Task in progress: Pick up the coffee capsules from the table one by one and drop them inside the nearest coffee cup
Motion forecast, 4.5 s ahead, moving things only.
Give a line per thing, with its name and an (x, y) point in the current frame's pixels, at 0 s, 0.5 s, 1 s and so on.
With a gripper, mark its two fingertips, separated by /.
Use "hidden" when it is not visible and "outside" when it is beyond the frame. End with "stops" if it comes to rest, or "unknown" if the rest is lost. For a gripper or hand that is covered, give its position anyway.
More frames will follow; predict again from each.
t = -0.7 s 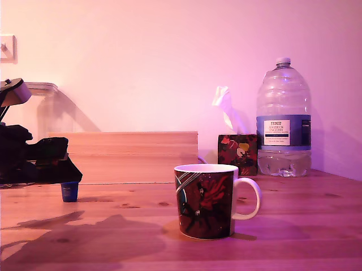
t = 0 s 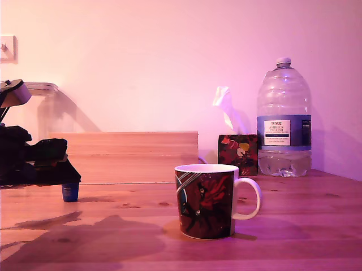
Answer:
blue coffee capsule: (70, 190) (70, 190) (70, 190) (70, 190) (70, 190) (70, 190) (70, 190) (81, 177) (100, 157) (115, 141)
black robot gripper: (80, 180)/(78, 177) (69, 178)/(66, 175) (58, 176)/(55, 173) (67, 180)/(55, 174) (73, 185)/(57, 177) (74, 189)/(60, 181) (74, 193)/(63, 185) (85, 183)/(75, 174) (103, 163)/(94, 155) (117, 148)/(110, 139)

